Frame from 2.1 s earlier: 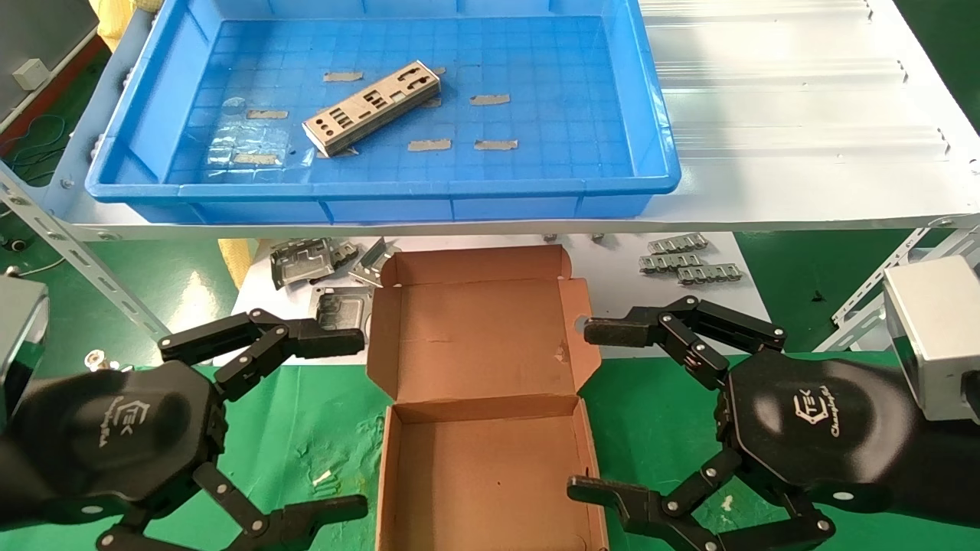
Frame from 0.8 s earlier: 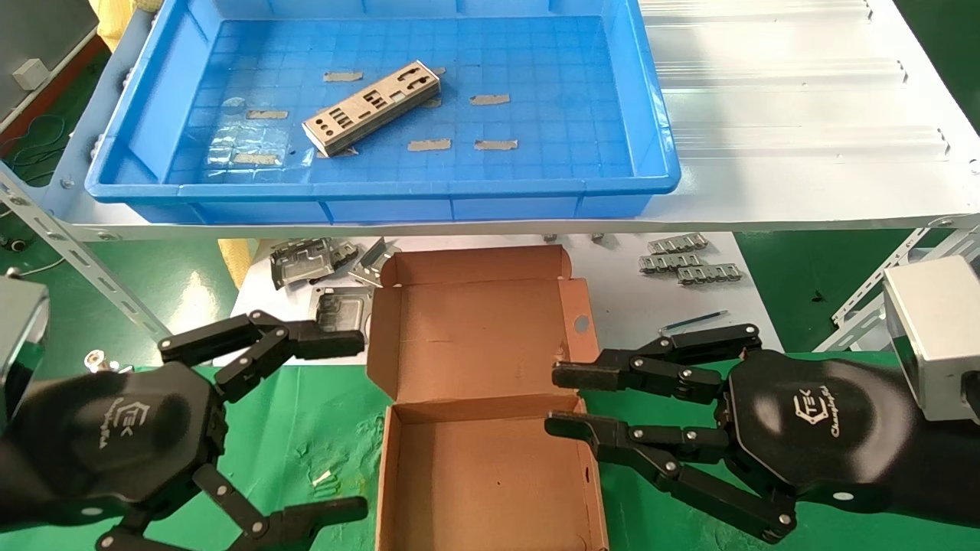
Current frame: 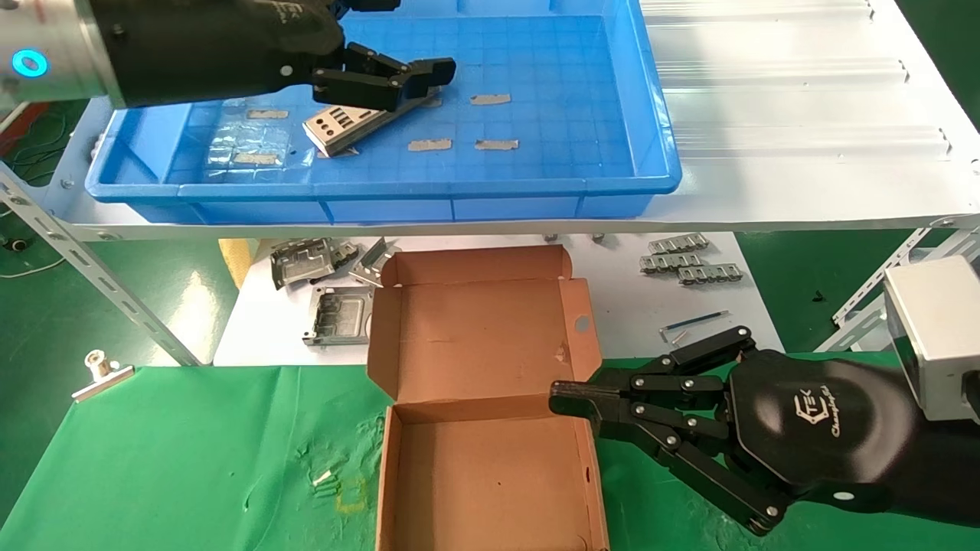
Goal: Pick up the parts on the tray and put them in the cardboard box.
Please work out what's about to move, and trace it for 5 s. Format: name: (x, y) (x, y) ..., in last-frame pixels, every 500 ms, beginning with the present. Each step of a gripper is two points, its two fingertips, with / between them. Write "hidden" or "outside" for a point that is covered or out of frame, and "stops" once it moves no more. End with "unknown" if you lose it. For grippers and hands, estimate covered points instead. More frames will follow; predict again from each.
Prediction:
metal I/O shield plate: (371, 104) (371, 104) (371, 104) (371, 104) (371, 104) (372, 105) (370, 93) (367, 72) (415, 118) (447, 236) (475, 372)
robot's left gripper: (433, 76)/(392, 11) (421, 78)/(377, 28) (408, 89)/(362, 48) (407, 106)/(368, 68) (408, 117)/(369, 77) (410, 113)/(378, 81) (405, 101)/(386, 83) (405, 70)/(389, 53) (451, 115)/(441, 91) (457, 265)/(453, 237) (486, 437)/(486, 409)
robot's right gripper: (605, 407)/(605, 401) (605, 407)/(605, 401) (605, 410)/(606, 398) (608, 430)/(610, 381) (619, 460)/(623, 360) (629, 475)/(632, 351) stops

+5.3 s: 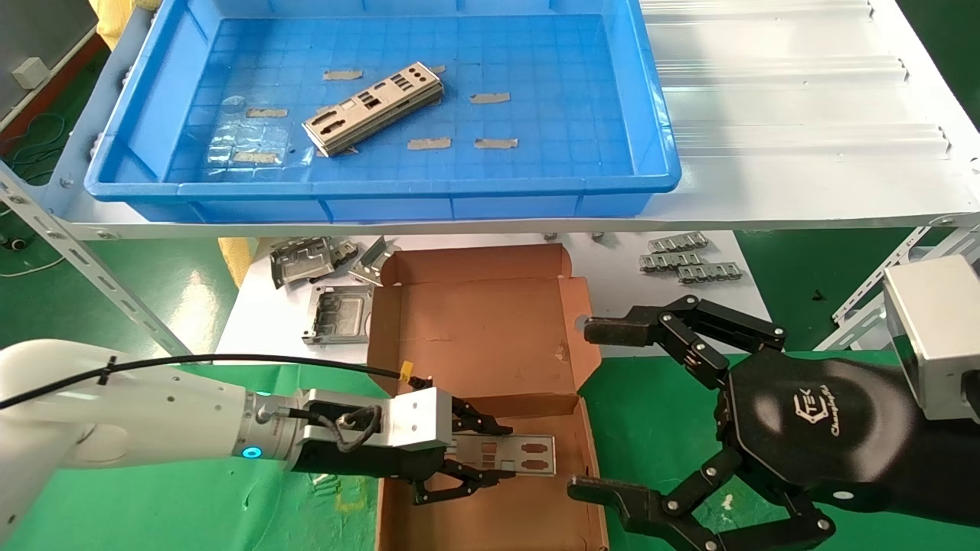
robot's left gripper: (499, 460)/(498, 434) (514, 469)/(510, 439) (525, 478)/(516, 424) (501, 417)/(492, 339) (459, 249)/(445, 149) (444, 187)/(423, 87) (425, 238)/(407, 138) (398, 306)/(384, 201) (372, 381)/(364, 267) (350, 466)/(348, 338) (341, 504)/(342, 368)

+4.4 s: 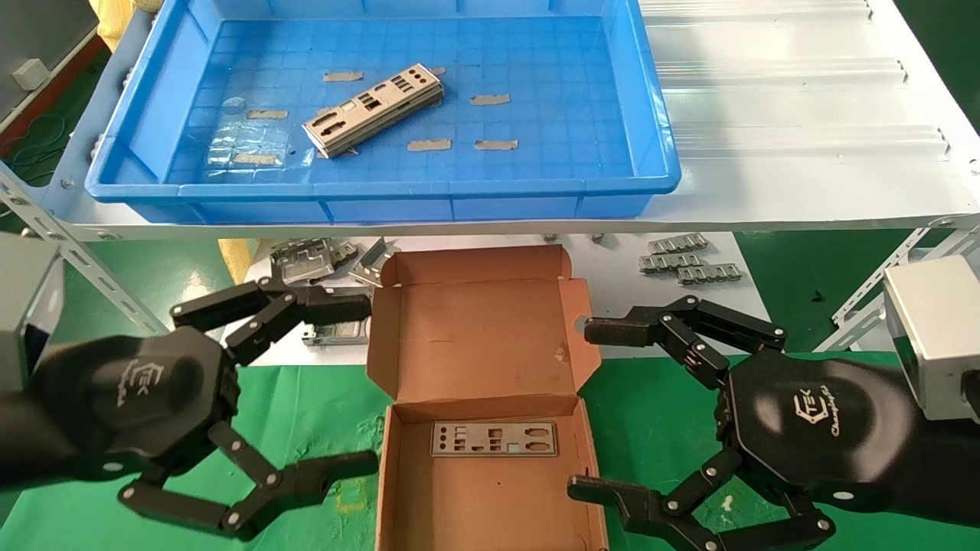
robot's left gripper: (354, 449)/(350, 324) (342, 503)/(342, 367) (343, 497)/(343, 362) stops

